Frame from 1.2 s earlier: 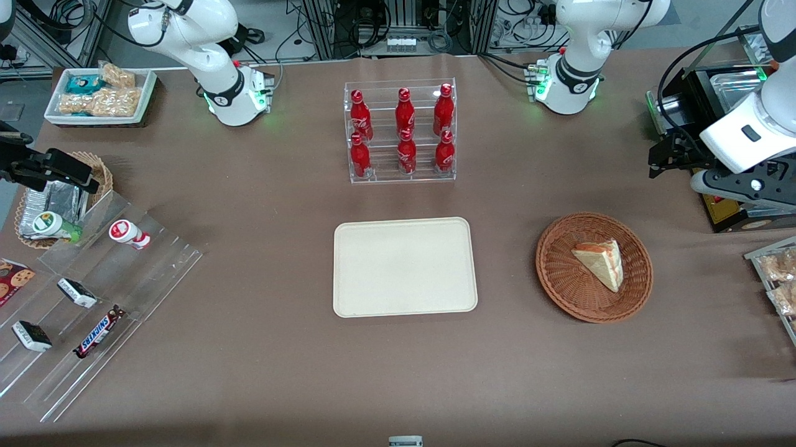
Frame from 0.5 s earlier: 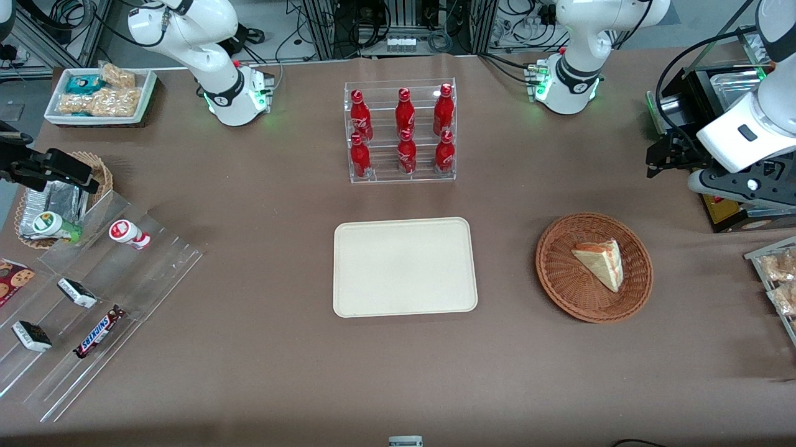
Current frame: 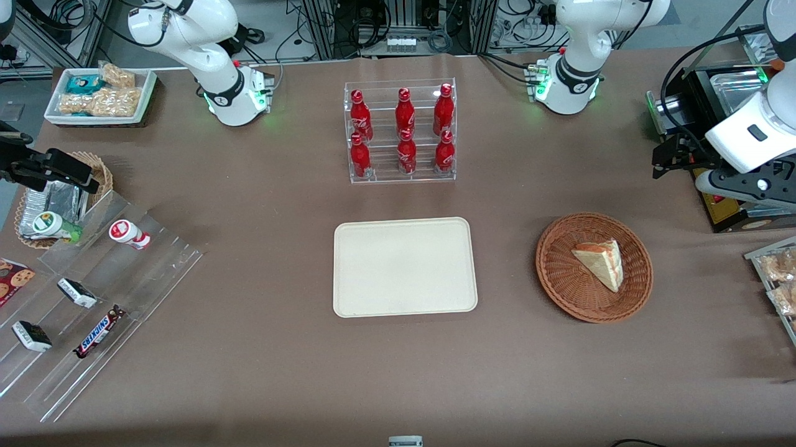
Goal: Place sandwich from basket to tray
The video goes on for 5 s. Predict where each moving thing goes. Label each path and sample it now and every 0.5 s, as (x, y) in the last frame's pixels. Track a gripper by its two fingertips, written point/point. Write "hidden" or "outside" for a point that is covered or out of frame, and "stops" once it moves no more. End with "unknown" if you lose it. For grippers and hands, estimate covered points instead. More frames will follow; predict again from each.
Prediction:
triangular sandwich: (601, 263) (601, 263) (601, 263) (601, 263) (601, 263) (600, 264) (576, 266) (504, 265) (436, 266) (409, 269) (406, 272)
gripper: (656, 175)/(710, 186) (664, 194)/(714, 201) (641, 235)/(684, 239) (618, 256)/(651, 241) (602, 268)/(622, 244) (602, 267)/(612, 249) (598, 265)/(602, 259) (501, 257)/(505, 254) (425, 254)/(429, 253) (409, 258)/(413, 258) (398, 263)/(415, 260)

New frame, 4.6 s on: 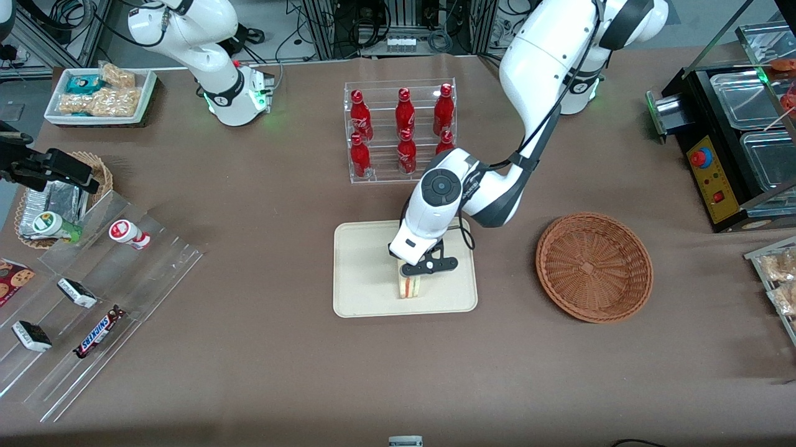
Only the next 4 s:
gripper: (408, 260)/(412, 259) (394, 264)/(416, 261) (439, 260)/(476, 249) (536, 267)/(574, 252) (603, 235)/(643, 224) (630, 186)/(676, 186) (663, 176)/(715, 187) (647, 165)/(696, 174) (650, 171)/(700, 179)

